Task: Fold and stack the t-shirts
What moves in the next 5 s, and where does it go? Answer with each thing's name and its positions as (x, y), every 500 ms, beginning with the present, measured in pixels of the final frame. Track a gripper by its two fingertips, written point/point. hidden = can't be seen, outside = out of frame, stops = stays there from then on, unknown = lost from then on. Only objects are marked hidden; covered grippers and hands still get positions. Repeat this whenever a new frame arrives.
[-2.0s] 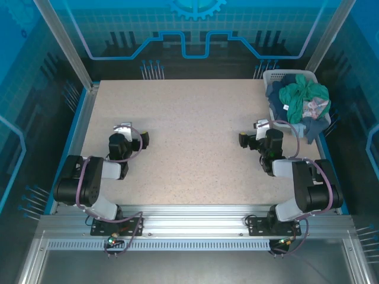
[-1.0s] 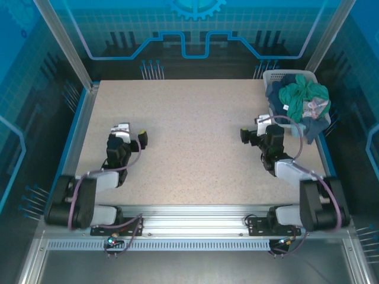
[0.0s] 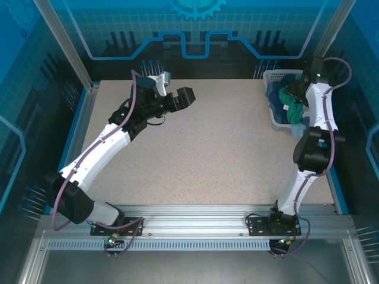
green t-shirt: (304, 99) (304, 99) (294, 90) (234, 84) (158, 136) (154, 139) (152, 139) (157, 124) (170, 87) (178, 108) (180, 134)
robot's left gripper: (178, 100)/(194, 94) (183, 102)/(196, 97) (183, 106)/(195, 101) (153, 107)/(168, 99) (132, 134)/(149, 125) (140, 153)/(153, 145) (146, 148)/(147, 148) (132, 119)/(132, 119) (122, 65)/(123, 65) (124, 109)/(124, 109) (133, 156)/(140, 147)
robot's right gripper: (290, 94)/(305, 102) (291, 106)/(293, 107) (292, 84)/(292, 84) (222, 52)/(222, 52) (168, 135)/(180, 135) (185, 133)/(195, 136) (181, 131)/(181, 131) (196, 103)/(196, 103) (219, 54)/(219, 54) (227, 95)/(227, 95) (225, 147)/(234, 151)

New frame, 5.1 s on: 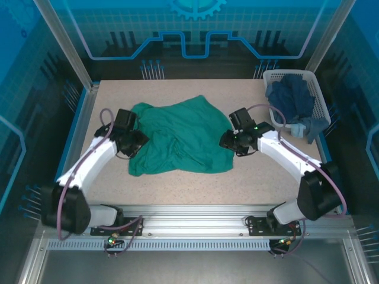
green t-shirt: (181, 138) (180, 137) (180, 137) (180, 137) (180, 137) (180, 137) (180, 139) (181, 135) (183, 126) (185, 120) (184, 120)
robot's left gripper: (137, 150)/(145, 142) (149, 134)/(155, 131) (153, 132)/(157, 130) (152, 135)/(152, 135) (149, 134)/(150, 134) (150, 133)/(151, 133) (174, 195)/(177, 194) (140, 174)/(147, 165) (146, 140)/(147, 139) (128, 139)/(135, 134) (159, 160)/(166, 155)
robot's right gripper: (223, 144)/(231, 148) (227, 142)/(234, 146) (230, 148)/(237, 152) (233, 169)/(238, 173) (228, 168)/(232, 172) (230, 153)/(230, 153) (243, 148)/(243, 148) (243, 150)/(243, 150) (242, 140)/(242, 140) (243, 138)/(243, 138) (244, 137)/(244, 137)

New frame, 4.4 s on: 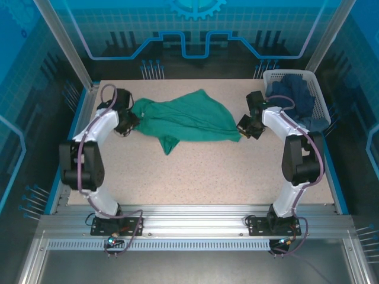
green t-shirt: (185, 120) (184, 120) (184, 121) (182, 127) (180, 133) (180, 133) (180, 133) (180, 133) (180, 133) (182, 136) (182, 136)
robot's left gripper: (128, 130)/(134, 126) (158, 157)/(164, 153) (167, 150)/(169, 148) (158, 149)/(158, 149) (156, 188)/(165, 182) (163, 167)/(169, 162) (171, 166)/(179, 162) (176, 167)/(179, 167) (186, 168)/(186, 168) (201, 174)/(202, 174) (173, 190)/(183, 184)
robot's right gripper: (243, 135)/(243, 135) (244, 137)/(244, 137) (244, 138)/(244, 138) (243, 136)/(243, 136) (243, 138)/(243, 138) (244, 144)/(244, 144) stops

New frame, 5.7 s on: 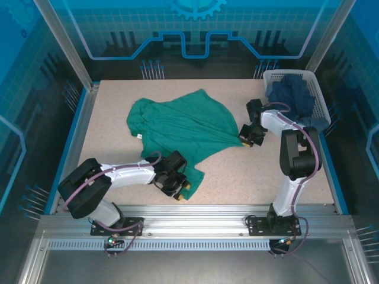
green t-shirt: (181, 137) (180, 126) (182, 114) (183, 101) (177, 106) (179, 116) (182, 126) (188, 138) (190, 141) stops
robot's left gripper: (182, 196)/(187, 190) (172, 174)/(173, 174) (137, 91)/(137, 91) (102, 40)/(102, 40) (119, 12)/(119, 11) outside (151, 165)/(151, 165) (152, 182)/(153, 181) (161, 174)/(161, 174) (145, 180)/(146, 180) (141, 170)/(148, 163)
robot's right gripper: (245, 145)/(245, 145) (246, 141)/(246, 141) (247, 89)/(247, 89) (267, 72)/(267, 72) (241, 50)/(241, 50) (253, 23)/(253, 23) (224, 143)/(224, 143) (235, 158)/(235, 158) (243, 169)/(243, 169) (237, 177)/(237, 177) (234, 169)/(244, 173)

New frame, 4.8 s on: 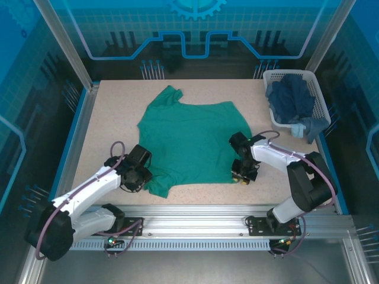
green t-shirt: (191, 143) (191, 143) (191, 143) (184, 140) (181, 139) (180, 134) (179, 129) stops
robot's left gripper: (142, 185)/(147, 180) (146, 126)/(148, 123) (159, 109)/(160, 108) (139, 108)/(140, 106) (152, 118)/(154, 115) (156, 112)/(158, 109) (138, 120)/(144, 112) (133, 184)/(139, 177) (138, 190)/(142, 186) (144, 188)/(145, 188) (148, 193)/(151, 191)
robot's right gripper: (238, 180)/(242, 182) (228, 145)/(233, 147) (223, 123)/(228, 126) (215, 114)/(220, 117) (211, 116)/(216, 119) (213, 111)/(217, 114) (216, 109)/(222, 113) (227, 153)/(233, 157) (229, 158)/(234, 162) stops

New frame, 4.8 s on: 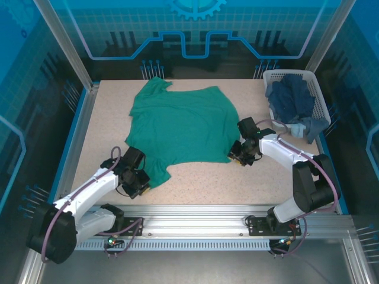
green t-shirt: (179, 129) (179, 129) (179, 130) (179, 130) (179, 130) (179, 130) (180, 133) (184, 139) (185, 131) (185, 128) (185, 125)
robot's left gripper: (146, 190)/(147, 190) (141, 192)/(150, 183) (141, 191)/(145, 187) (145, 193)/(147, 190) (148, 190)/(148, 190) (146, 192)/(146, 192) (145, 194)/(146, 194) (147, 198)/(147, 198) (151, 146)/(151, 146) (149, 130)/(149, 129) (151, 119)/(151, 119)
robot's right gripper: (231, 158)/(236, 161) (232, 159)/(238, 162) (232, 159)/(238, 163) (232, 160)/(238, 164) (234, 161)/(241, 165) (228, 159)/(234, 162) (231, 162)/(231, 162) (238, 170)/(238, 170) (235, 149)/(235, 149) (232, 139)/(232, 139) (231, 134)/(231, 134)

